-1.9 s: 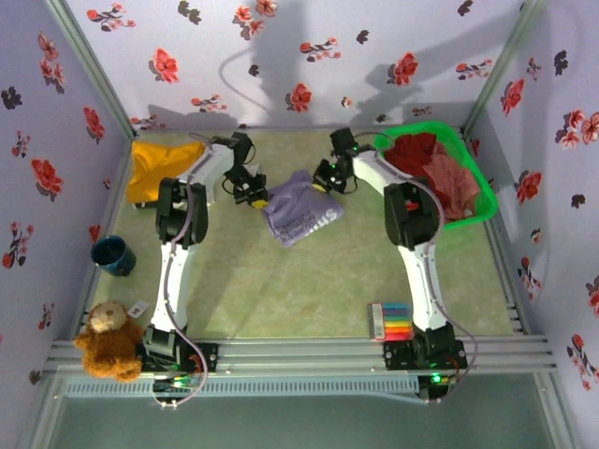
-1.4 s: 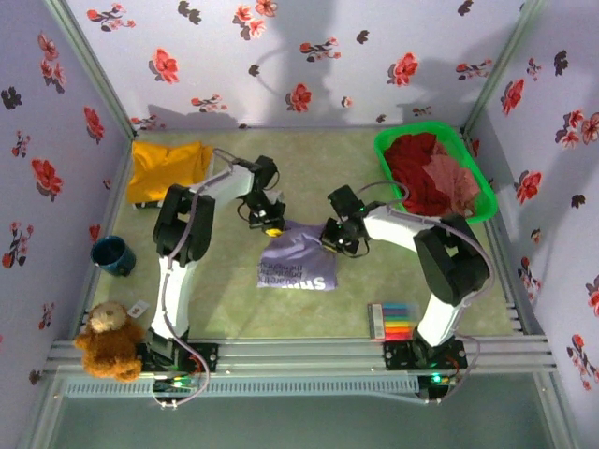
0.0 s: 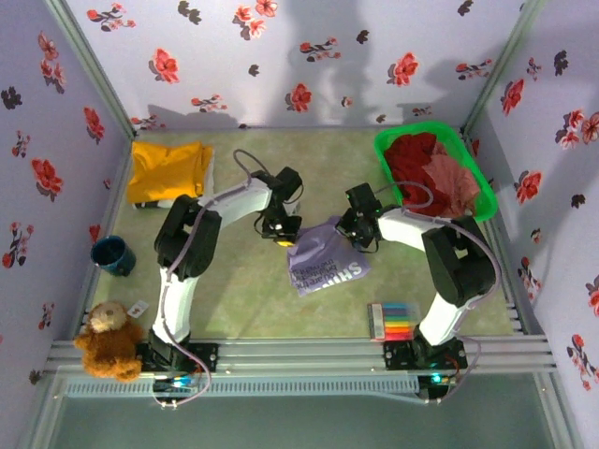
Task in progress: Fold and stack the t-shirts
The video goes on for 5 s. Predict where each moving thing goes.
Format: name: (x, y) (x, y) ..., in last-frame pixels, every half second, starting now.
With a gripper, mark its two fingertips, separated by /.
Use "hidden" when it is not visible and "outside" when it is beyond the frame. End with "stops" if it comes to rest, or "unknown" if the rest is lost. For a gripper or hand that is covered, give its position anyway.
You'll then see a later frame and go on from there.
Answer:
purple printed t-shirt: (326, 256) (320, 256) (315, 255) (315, 255) (315, 255) (315, 255) (315, 254) (316, 253) (318, 245) stops
robot's left gripper: (289, 244)/(290, 244) (280, 239)/(280, 239) (278, 227)/(286, 224) (279, 225)/(286, 223) (280, 227)/(284, 226) (279, 227)/(280, 227) (279, 228)/(280, 227) (273, 225)/(280, 222) (287, 223)/(297, 220) (285, 246)/(296, 245) (304, 261)/(316, 262)
robot's right gripper: (346, 232)/(346, 232) (349, 234)/(349, 235) (352, 220)/(365, 229) (339, 233)/(351, 240) (337, 228)/(345, 233) (336, 212)/(347, 218) (339, 217)/(353, 223) (342, 225)/(343, 225) (336, 211)/(339, 214) (342, 211)/(347, 214) (351, 247)/(356, 251)

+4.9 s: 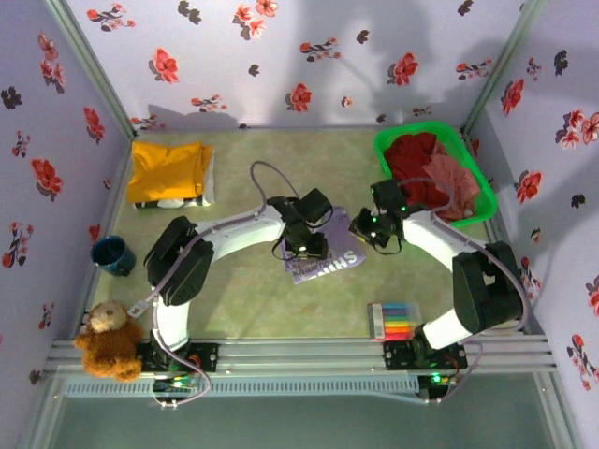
robot's left gripper: (309, 255)/(321, 256) (291, 268)/(303, 270) (282, 252)/(298, 253) (277, 251)/(293, 251) (273, 259)/(288, 259) (285, 259)/(287, 259) (292, 252)/(293, 251) (298, 263)/(299, 263) (283, 264)/(289, 262) (279, 252)/(285, 251) (284, 265)/(285, 264)
robot's right gripper: (352, 231)/(358, 235) (354, 256)/(361, 261) (348, 257)/(363, 264) (346, 262)/(363, 267) (345, 261)/(359, 266) (347, 260)/(352, 262) (345, 255)/(346, 255) (348, 262)/(348, 262) (347, 258)/(354, 263) (357, 253)/(366, 258) (355, 268)/(356, 268)

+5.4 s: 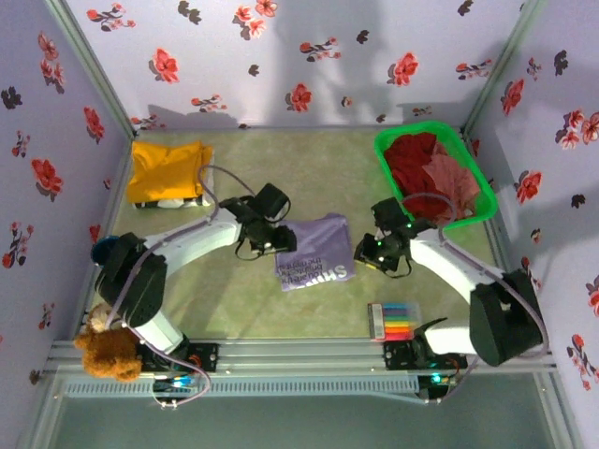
purple printed t-shirt: (314, 252) (315, 252) (315, 252) (324, 250) (299, 236) (261, 203) (233, 172) (214, 158) (196, 145) (178, 153) (168, 162)
robot's left gripper: (277, 251)/(291, 249) (268, 254)/(289, 253) (279, 259)/(300, 259) (303, 258)/(304, 258) (275, 233)/(277, 233) (244, 190)/(245, 191) (216, 151)/(217, 152) (197, 146)/(199, 146) (186, 139)/(188, 139) (151, 148)/(153, 148) (143, 167)/(144, 166)
robot's right gripper: (359, 259)/(368, 263) (363, 252)/(375, 257) (369, 252)/(381, 258) (369, 253)/(380, 259) (371, 253)/(382, 259) (368, 249)/(379, 254) (371, 251)/(382, 257) (371, 253)/(386, 261) (369, 252)/(385, 260) (368, 251)/(385, 258) (367, 246)/(383, 253)

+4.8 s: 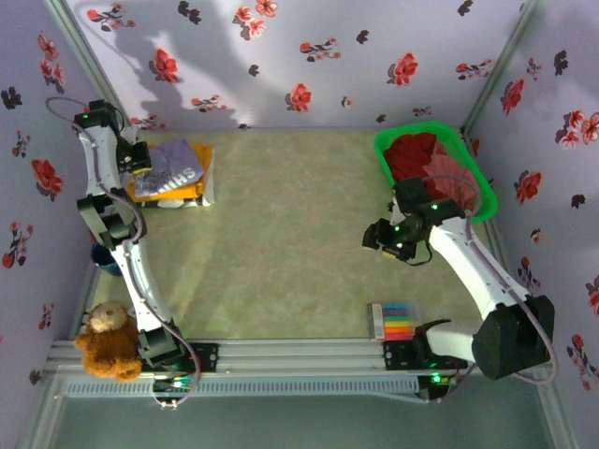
purple printed t-shirt: (167, 167) (171, 154) (189, 149) (180, 166) (175, 166) stops
robot's left gripper: (146, 170)/(148, 169) (151, 146)/(153, 146) (174, 137)/(175, 137) (166, 156)/(168, 157) (156, 159)/(158, 159) (121, 153)/(147, 162) (152, 124)/(187, 130) (182, 164)/(219, 168) (177, 203)/(213, 209) (163, 214)/(198, 213) (167, 221)/(200, 219)
robot's right gripper: (367, 246)/(384, 253) (366, 247)/(382, 254) (367, 247)/(383, 254) (367, 243)/(384, 250) (366, 241)/(383, 248) (366, 235)/(384, 241) (367, 234)/(384, 241) (370, 214)/(402, 226) (399, 215)/(434, 222) (406, 211)/(440, 217) (414, 198)/(446, 206)

